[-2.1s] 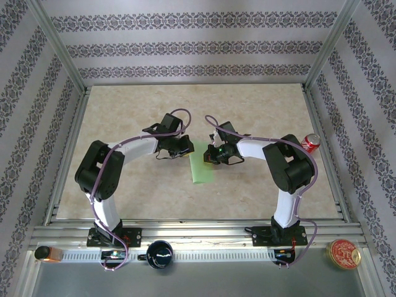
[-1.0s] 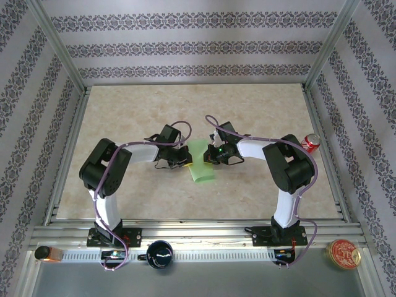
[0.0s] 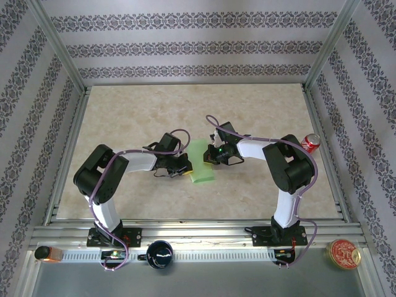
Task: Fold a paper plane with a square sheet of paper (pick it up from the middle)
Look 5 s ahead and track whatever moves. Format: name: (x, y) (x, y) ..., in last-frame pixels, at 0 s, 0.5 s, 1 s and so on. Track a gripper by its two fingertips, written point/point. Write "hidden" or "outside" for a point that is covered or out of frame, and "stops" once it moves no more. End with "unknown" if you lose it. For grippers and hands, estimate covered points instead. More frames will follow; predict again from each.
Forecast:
robot's left gripper: (192, 170)/(192, 170) (197, 173)/(197, 173) (193, 178)/(193, 178) (190, 185)/(190, 185) (197, 175)/(197, 175) (192, 183)/(192, 183) (193, 175)/(193, 175) (193, 153)/(193, 153) (189, 155)/(189, 155) (191, 145)/(191, 145) (188, 149)/(188, 149)

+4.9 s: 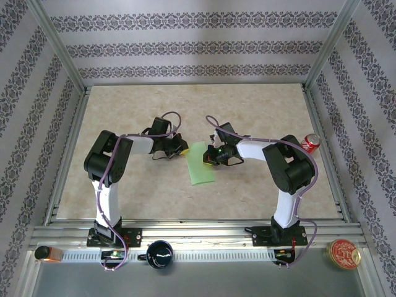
robot's left gripper: (188, 149)/(188, 149) (189, 144)/(189, 143) (187, 146)/(187, 146) (182, 141)/(182, 141) (185, 140)/(185, 139) (189, 156)/(189, 156) (189, 156)/(189, 156) (191, 164)/(191, 164) (189, 164)/(190, 164) (193, 167)/(193, 167) (191, 170)/(191, 170)

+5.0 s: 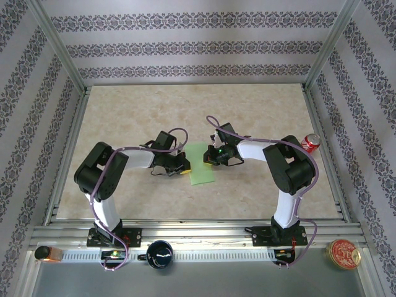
robot's left gripper: (191, 170)/(191, 170) (193, 176)/(193, 176) (192, 175)/(192, 175) (193, 183)/(193, 183) (191, 188)/(191, 188) (188, 168)/(190, 167) (190, 146)/(192, 146) (193, 147)/(194, 146) (191, 152)/(192, 151) stops
robot's right gripper: (205, 161)/(205, 162) (205, 162)/(205, 162) (205, 162)/(205, 162) (205, 162)/(205, 162) (205, 162)/(205, 162) (208, 159)/(208, 159) (224, 167)/(225, 167) (220, 171)/(222, 172) (216, 172)/(221, 176) (212, 176)/(216, 179) (211, 176)/(215, 179)

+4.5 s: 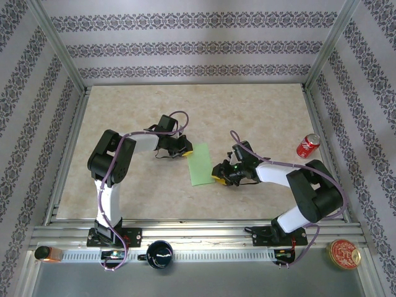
robot's left gripper: (191, 151)/(192, 151) (191, 152)/(193, 151) (191, 152)/(193, 151) (192, 152)/(193, 151) (194, 151)/(195, 150) (195, 149)/(198, 147) (193, 148)/(201, 147) (201, 174)/(209, 184) (208, 172)/(215, 184) (205, 172)/(211, 181) (206, 173)/(209, 177)
robot's right gripper: (212, 176)/(216, 179) (211, 176)/(215, 179) (212, 175)/(217, 179) (210, 175)/(215, 179) (208, 168)/(212, 171) (208, 162)/(210, 164) stops

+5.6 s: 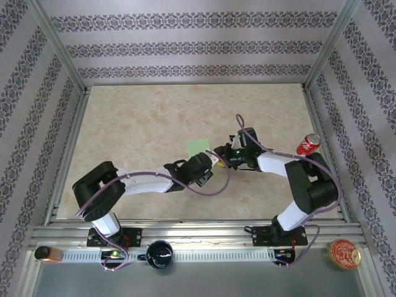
robot's right gripper: (211, 156)/(214, 160) (219, 160)/(222, 163) (216, 169)/(216, 169) (211, 172)/(211, 172) (208, 177)/(208, 177) (211, 177)/(211, 177) (213, 176)/(214, 176) (213, 176)/(214, 176) (209, 175)/(209, 176) stops

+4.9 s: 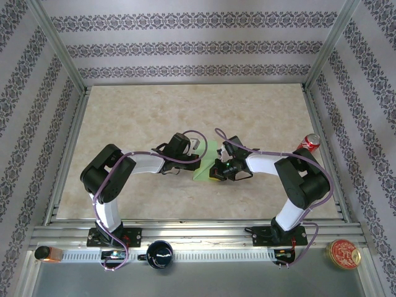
robot's right gripper: (210, 177)/(210, 177) (210, 177)/(210, 177) (210, 177)/(210, 177) (210, 177)/(210, 177) (211, 170)/(212, 171) (212, 171)/(213, 172) (211, 173)/(211, 173) (211, 173)/(211, 174) (211, 173)/(211, 173) (212, 168)/(212, 169) (205, 158)/(205, 158)

